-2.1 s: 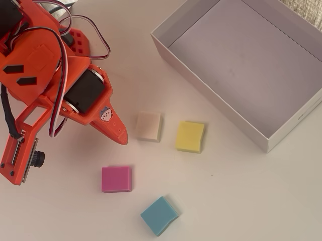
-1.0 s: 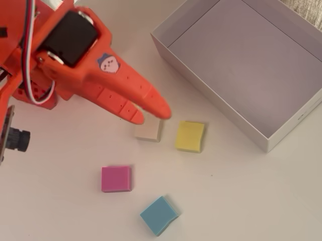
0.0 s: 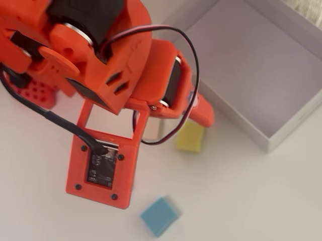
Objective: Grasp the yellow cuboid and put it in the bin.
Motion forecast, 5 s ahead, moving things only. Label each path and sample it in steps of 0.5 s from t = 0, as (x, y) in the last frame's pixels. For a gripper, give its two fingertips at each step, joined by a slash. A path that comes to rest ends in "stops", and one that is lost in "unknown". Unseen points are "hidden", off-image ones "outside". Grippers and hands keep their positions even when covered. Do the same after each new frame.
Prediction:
yellow cuboid: (190, 137) (190, 137) (190, 137) (190, 137) (190, 137) (217, 88) (244, 40) (266, 4) (269, 19) (272, 34) (273, 37)
orange robot gripper: (211, 126)/(164, 115) (211, 135)/(167, 125) (211, 145)/(170, 135) (218, 144)/(175, 136) (211, 145)/(176, 137) (234, 93)/(203, 90) (257, 41)/(231, 43) (279, 0)/(256, 8) (293, 0)/(273, 18) (307, 0)/(290, 29) (192, 108)/(173, 127)

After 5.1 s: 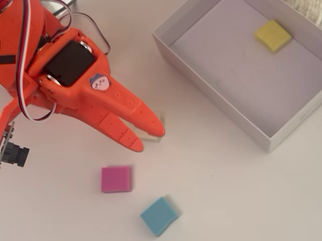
orange robot gripper: (163, 135)/(142, 151) (145, 146)/(128, 142) (129, 142)/(126, 141) stops

